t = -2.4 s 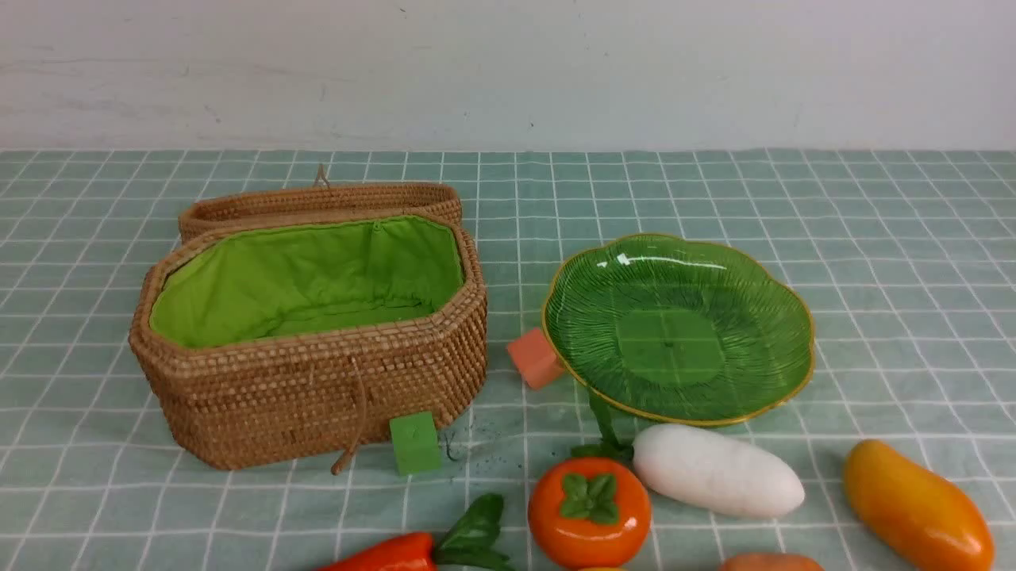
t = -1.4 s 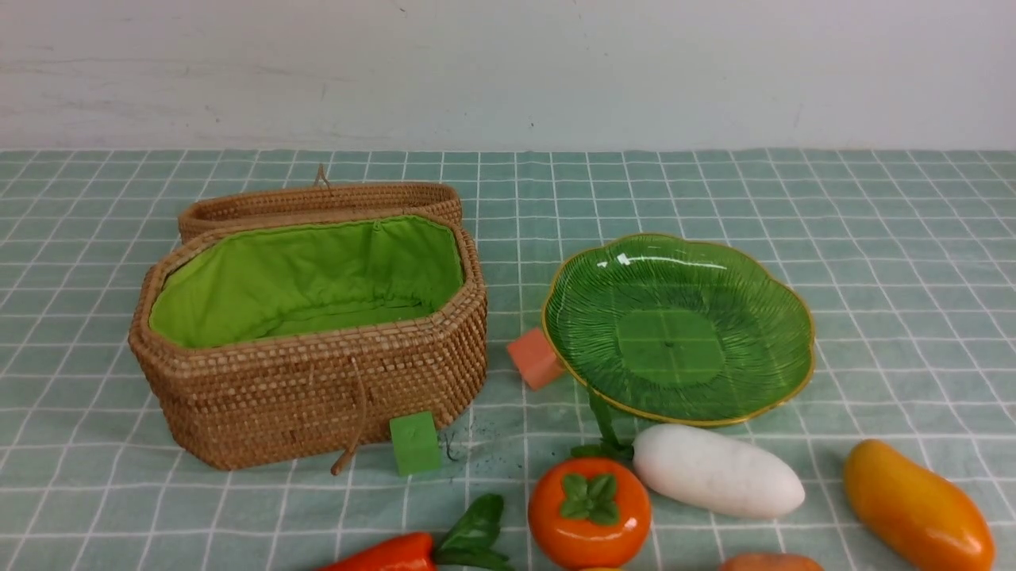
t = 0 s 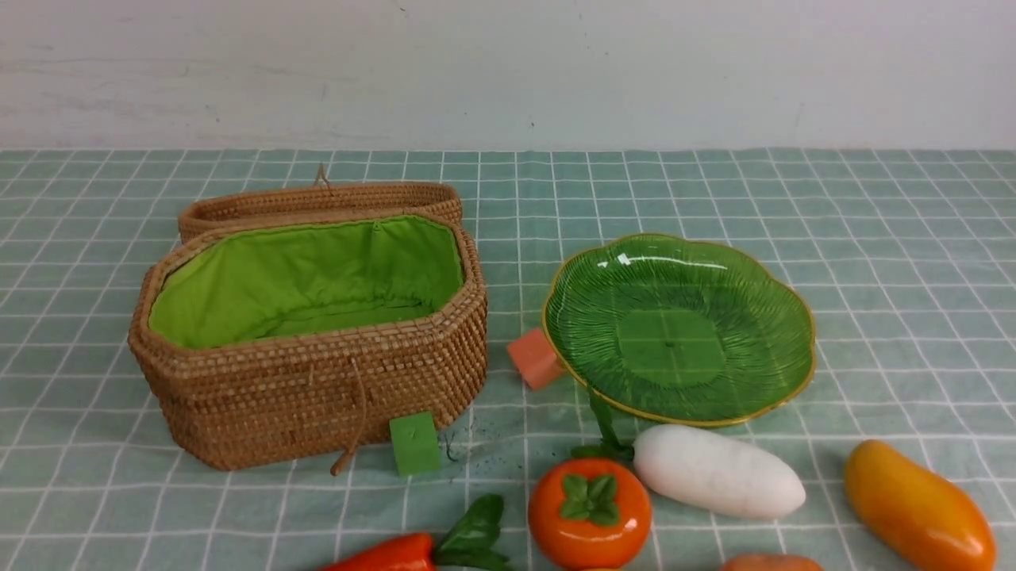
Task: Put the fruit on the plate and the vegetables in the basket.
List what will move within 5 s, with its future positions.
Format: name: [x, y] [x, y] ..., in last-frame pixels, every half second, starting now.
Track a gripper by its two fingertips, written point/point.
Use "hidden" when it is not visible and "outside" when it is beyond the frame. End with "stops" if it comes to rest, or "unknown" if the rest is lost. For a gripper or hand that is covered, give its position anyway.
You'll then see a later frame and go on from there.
purple eggplant: hidden hidden hidden hidden hidden [314, 201] [323, 291] hidden hidden hidden hidden
carrot with green leaves: [405, 554] [405, 554] [407, 554] [399, 556] [383, 558] [375, 558] [375, 558] [375, 558] [375, 558] [343, 335] [304, 156]
robot's left gripper: outside [174, 466]/[210, 488] [290, 553]/outside outside [273, 445]/[297, 509] [248, 196]/[284, 238] [212, 206]/[266, 277] [366, 415]/[370, 498] [409, 529]/outside [428, 462]/[437, 518] [317, 119]/[351, 158]

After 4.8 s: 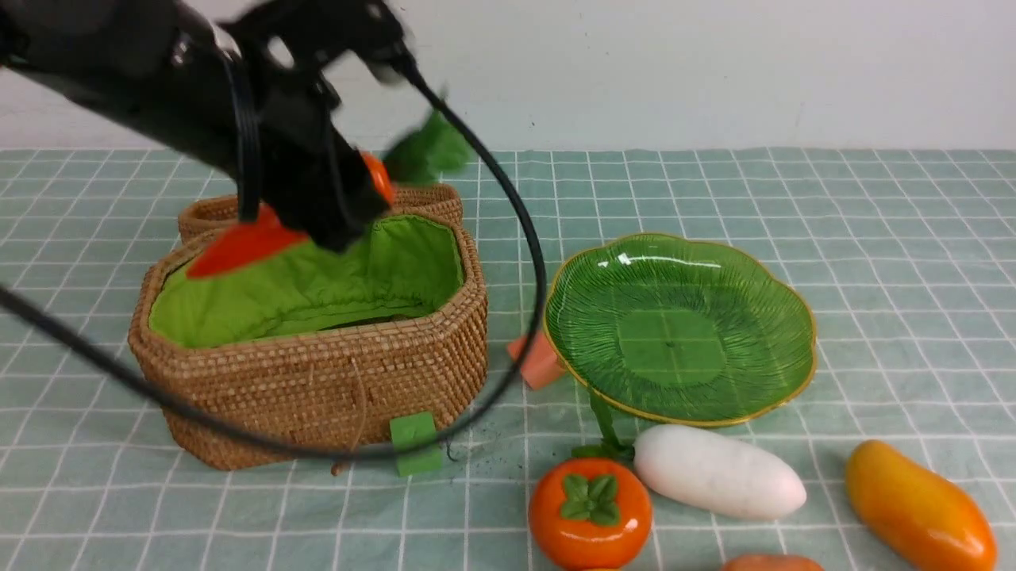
carrot with green leaves: [324, 201] [311, 211] [322, 303] stops
robot's left gripper: [349, 168]/[378, 214] [328, 193]/[368, 241] outside/[48, 135] outside outside outside outside outside stops

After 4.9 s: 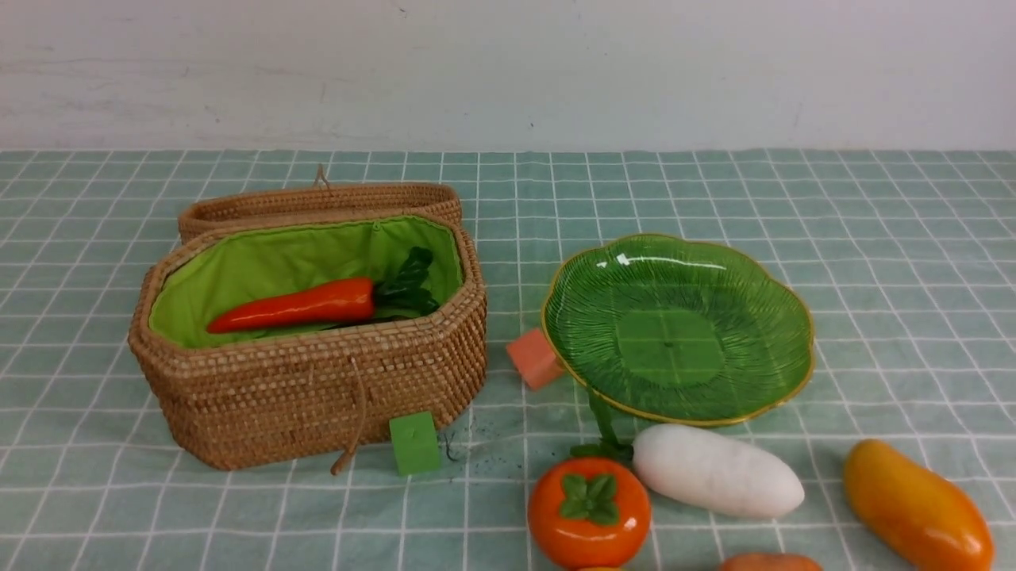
orange mango: [918, 508] [918, 508] [918, 508] [916, 510] [798, 319] [726, 301] [687, 323] [681, 318] stops
white radish: [713, 468] [713, 468] [713, 468] [713, 468] [713, 468] [713, 468] [713, 468] [705, 466] [683, 437] [576, 305] [360, 178]
robot's right gripper: outside outside [895, 446]/[932, 425] [877, 542]/[941, 499] [772, 333]/[830, 314] [671, 324]/[726, 312] [699, 282]/[759, 264] [728, 501]/[770, 460] [726, 518]/[753, 486] [635, 308]/[659, 278] [392, 247]/[426, 223]

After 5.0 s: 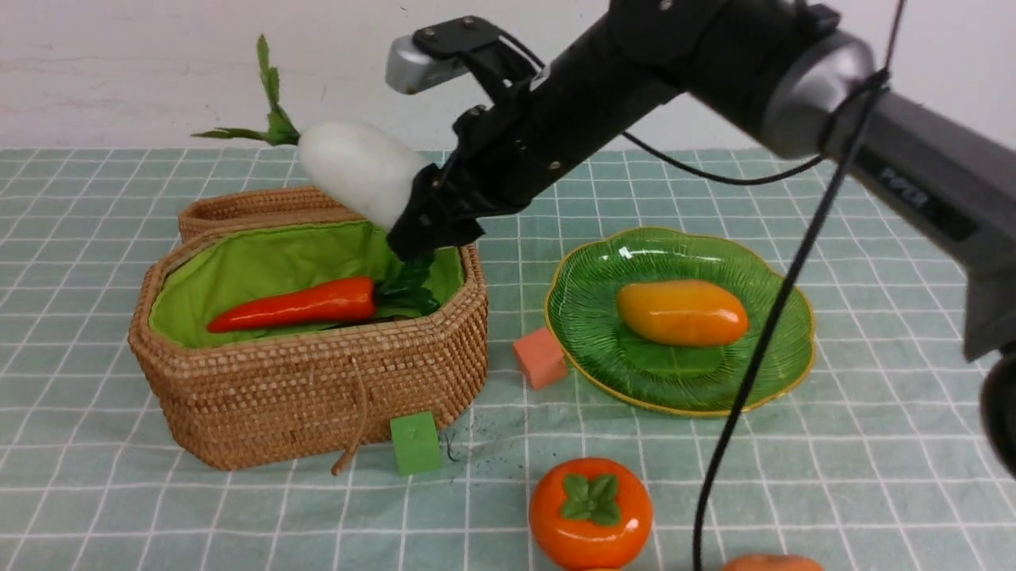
white radish: [365, 173] [327, 229] [326, 273] [326, 316] [325, 336] stops
orange-red persimmon: [589, 514] [585, 515] [578, 516] [570, 518] [594, 467] [645, 370] [671, 351] [706, 355] [705, 354] [693, 352] [695, 354]
brown potato: [772, 568] [772, 568] [772, 568] [772, 568] [772, 568] [772, 568] [772, 568] [772, 568] [772, 568] hidden [583, 312]
robot's right gripper: [402, 247]/[435, 223] [376, 297]/[424, 263] [584, 403]/[646, 359] [591, 514]/[648, 502] [581, 516]/[620, 510] [673, 292]/[713, 295] [665, 335]/[718, 339] [738, 376]/[767, 331] outside/[818, 530] outside [623, 377]/[621, 298]

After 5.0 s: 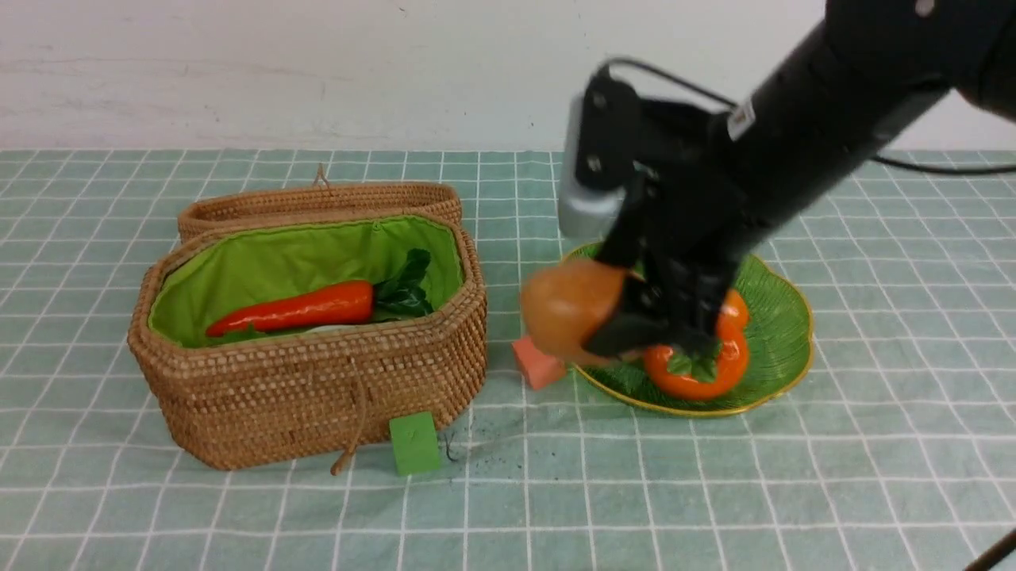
brown potato: [583, 312] [376, 239] [387, 270] [395, 292] stops
yellow lemon: hidden hidden hidden hidden [547, 564] [512, 568] hidden [441, 566] [465, 517] [504, 434] [545, 356]
robot's right gripper: [595, 345]/[599, 267] [371, 264]/[411, 218] [516, 216]/[564, 165] outside/[660, 511] outside/[611, 563] [550, 555]/[560, 470] outside/[530, 552] outside outside/[474, 569] outside/[476, 560] [548, 344]/[601, 318]

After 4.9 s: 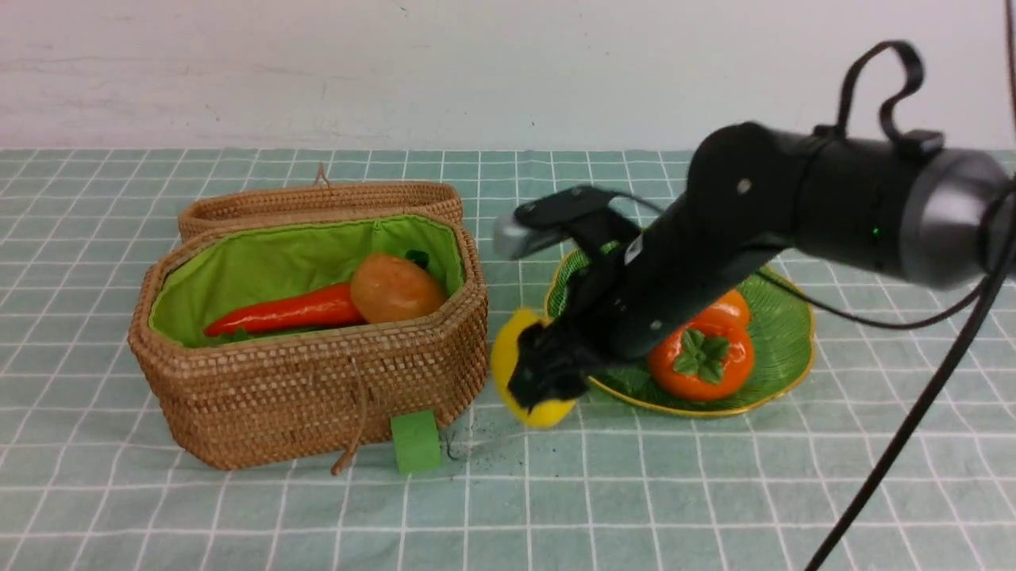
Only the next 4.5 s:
orange mango: [684, 306] [684, 306] [708, 289] stops
yellow lemon: [535, 368] [583, 308] [621, 289] [605, 301] stops
robot's right gripper: [517, 402]/[569, 369] [562, 326]/[622, 301] [668, 295]/[707, 275] [844, 335]/[844, 335] [952, 289]/[953, 289] outside outside stops

